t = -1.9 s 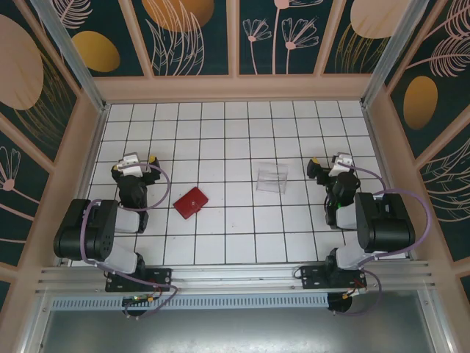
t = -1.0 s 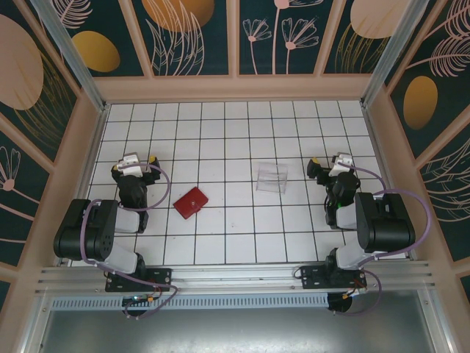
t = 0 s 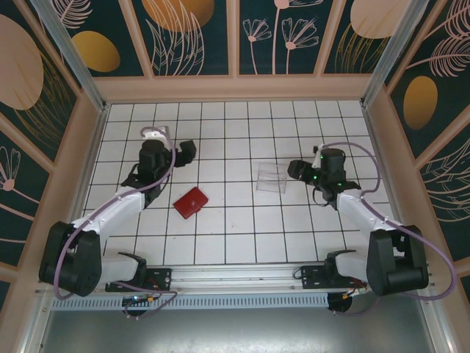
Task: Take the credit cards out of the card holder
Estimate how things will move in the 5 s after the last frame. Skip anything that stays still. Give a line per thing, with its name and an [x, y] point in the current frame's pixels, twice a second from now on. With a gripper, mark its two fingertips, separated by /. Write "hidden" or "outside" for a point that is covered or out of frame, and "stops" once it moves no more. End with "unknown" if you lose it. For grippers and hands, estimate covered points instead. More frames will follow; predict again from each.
red card holder: [191, 203] [191, 203] [191, 203] [191, 203] [191, 203] [194, 205] [201, 210] [206, 213] stops
clear acrylic card stand: [272, 178] [272, 178] [269, 176] [267, 175] [251, 170] [242, 168] stops
robot's left gripper: [168, 147]/[189, 142] [193, 160]/[213, 157] [191, 159]/[212, 156] [186, 160]/[208, 157] [180, 175]/[203, 174] [185, 195]/[203, 195] [193, 212]/[211, 210] [189, 201]/[206, 196] [174, 210]/[187, 201] stops
robot's right gripper: [292, 166]/[308, 171] [286, 166]/[294, 169] [286, 170]/[291, 171] [281, 167]/[282, 168] [257, 159]/[258, 159] [253, 157]/[261, 157] [255, 155]/[265, 156] [232, 183]/[239, 177] [212, 209]/[214, 201] [208, 214]/[210, 205] [208, 215]/[209, 209]

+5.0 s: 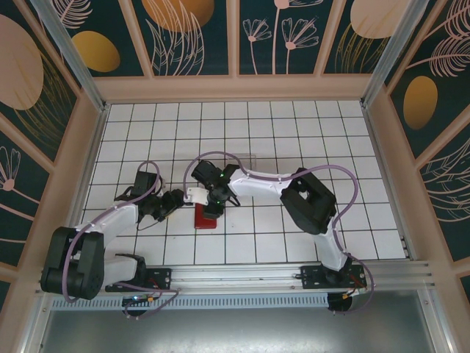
robot's left gripper: [173, 210]/[186, 201] [188, 212]/[199, 206] [188, 212]/[199, 206] [185, 211]/[197, 205] [183, 210]/[195, 204] [182, 209]/[194, 204] [179, 209]/[192, 203] [181, 207]/[193, 202] [189, 206]/[202, 201] [197, 200]/[210, 194] [199, 202]/[211, 195]
robot's right gripper: [208, 215]/[209, 209] [210, 214]/[211, 213] [213, 214]/[214, 208] [214, 204]/[223, 199] [208, 208]/[223, 207] [218, 213]/[226, 212] [221, 215]/[229, 214] [228, 215]/[230, 215] [225, 206]/[225, 206] [221, 200]/[222, 200] [221, 200]/[221, 200]

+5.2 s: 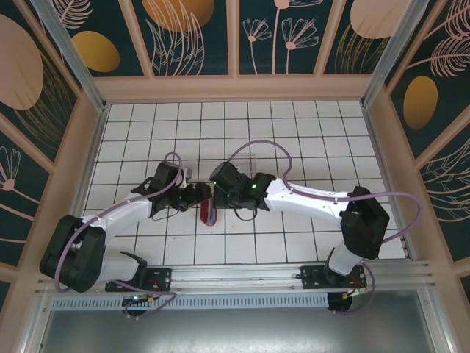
red card holder: [209, 210] [214, 209] [218, 208] [231, 208] [237, 209] [238, 209] [240, 213] [243, 220] stops
black credit card: hidden hidden [216, 208] [226, 209] [232, 209] [233, 209] [235, 212] [237, 219] stops
robot's left gripper: [199, 201]/[212, 195] [201, 204]/[213, 196] [197, 201]/[209, 195] [200, 200]/[212, 194] [202, 199]/[214, 193] [202, 198]/[214, 193] [207, 201]/[218, 197] [216, 201]/[228, 198] [217, 197]/[229, 194] [220, 200]/[230, 198] [229, 203]/[239, 202]
robot's right gripper: [221, 199]/[221, 199] [218, 196]/[218, 196] [240, 198]/[240, 198] [271, 207]/[272, 207] [266, 192]/[275, 194] [254, 193]/[263, 194] [258, 202]/[259, 202] [260, 207]/[263, 207] [252, 191]/[260, 191] [253, 218]/[258, 218] [257, 223]/[261, 223]

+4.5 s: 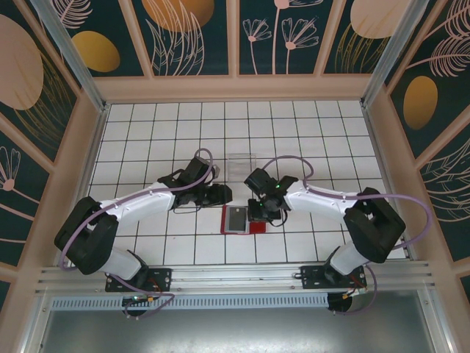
black credit card: [237, 219] [238, 219] [240, 219] [240, 219] [241, 219] [241, 219] [242, 219] [244, 219] stops
robot's left gripper: [220, 200]/[230, 198] [229, 203]/[239, 202] [232, 210]/[238, 210] [229, 212]/[235, 212] stops

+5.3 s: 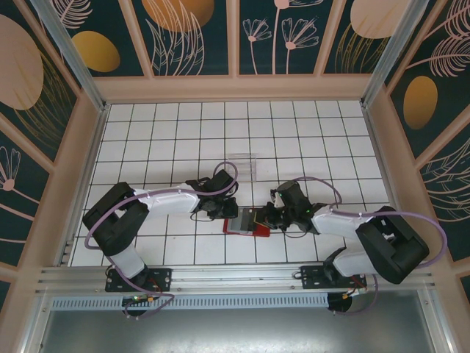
black credit card: [250, 220] [256, 219] [260, 213] [259, 194] [253, 178] [243, 164] [241, 157] [240, 154] [242, 158] [242, 161] [242, 162]
robot's left gripper: [231, 215]/[234, 214] [229, 215]/[233, 214] [225, 214]/[230, 214] [218, 212]/[224, 211] [211, 209]/[217, 208] [208, 211]/[214, 210] stops
robot's right gripper: [255, 219]/[257, 220] [260, 218]/[261, 219] [264, 215]/[265, 215] [263, 192]/[263, 192] [260, 181]/[260, 181] [249, 163]/[249, 162] [245, 155]/[245, 154] [244, 152]/[244, 152] [245, 156]/[245, 156] [245, 159]/[245, 158] [244, 161]/[243, 155]

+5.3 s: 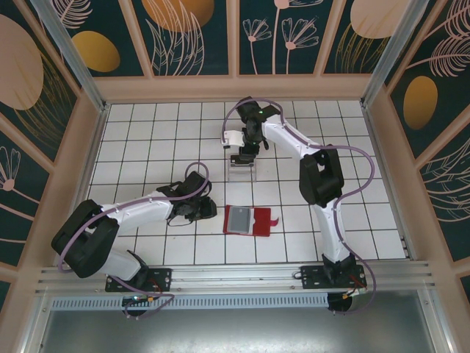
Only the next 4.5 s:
robot's left gripper: [208, 213]/[213, 212] [208, 213]/[213, 212] [213, 209]/[218, 208] [216, 201]/[221, 200] [203, 193]/[208, 190] [198, 196]/[203, 194] [199, 196]/[204, 194] [203, 197]/[207, 196] [227, 204]/[230, 203] [236, 207]/[239, 207]
robot's right gripper: [243, 156]/[243, 147] [243, 149]/[243, 140] [238, 146]/[242, 141] [246, 175]/[250, 175] [238, 206]/[244, 207] [228, 216]/[234, 217] [230, 220]/[236, 221] [236, 220]/[242, 221] [246, 221]/[253, 222] [252, 221]/[259, 222]

